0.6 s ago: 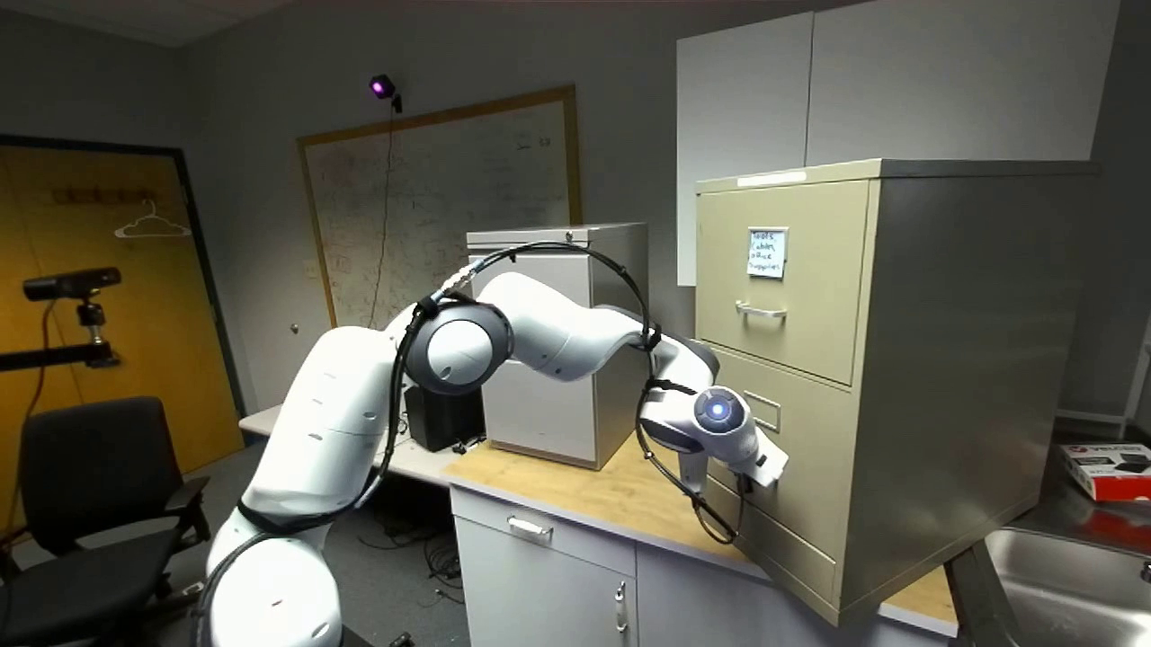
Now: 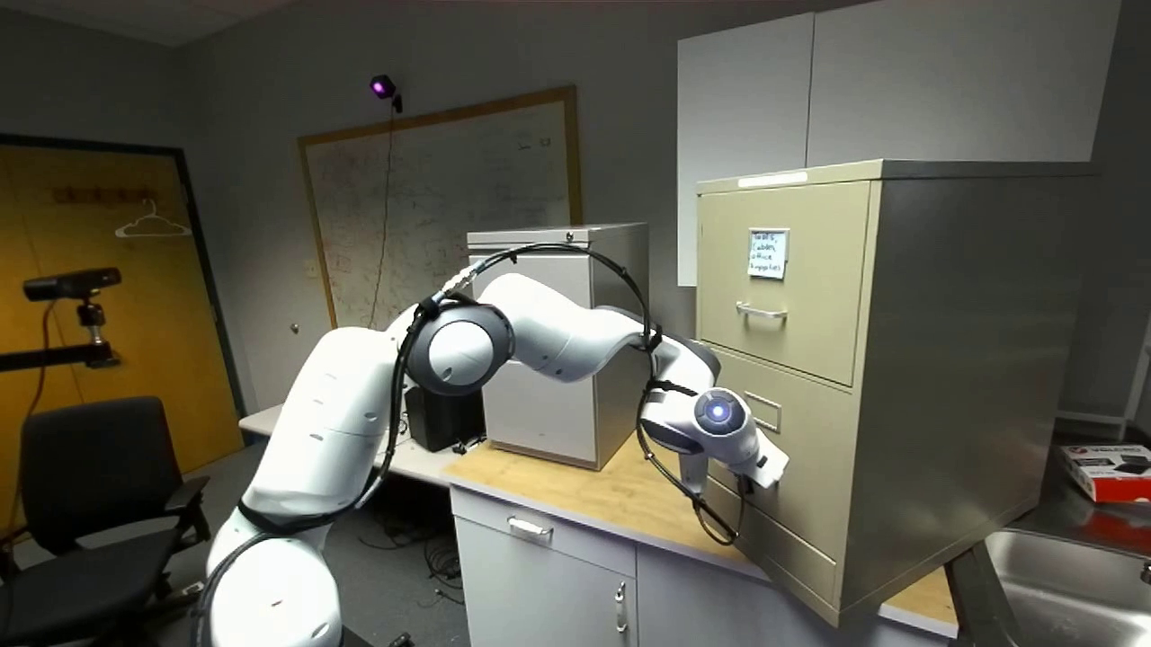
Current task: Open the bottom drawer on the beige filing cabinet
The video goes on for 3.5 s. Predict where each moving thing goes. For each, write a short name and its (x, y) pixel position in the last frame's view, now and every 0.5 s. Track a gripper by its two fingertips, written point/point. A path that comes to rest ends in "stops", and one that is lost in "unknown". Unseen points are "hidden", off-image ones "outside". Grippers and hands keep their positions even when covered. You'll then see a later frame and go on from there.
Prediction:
beige filing cabinet drawer: (777, 449) (772, 454) (767, 459) (752, 471) (734, 482) (720, 488) (706, 494) (692, 500)
gripper: (747, 473)/(746, 469) (745, 473)/(744, 469) (724, 480)/(723, 475) (683, 494)/(682, 490) (634, 511)/(634, 506) (587, 528)/(587, 522) (561, 563)/(563, 533) (554, 605)/(555, 543)

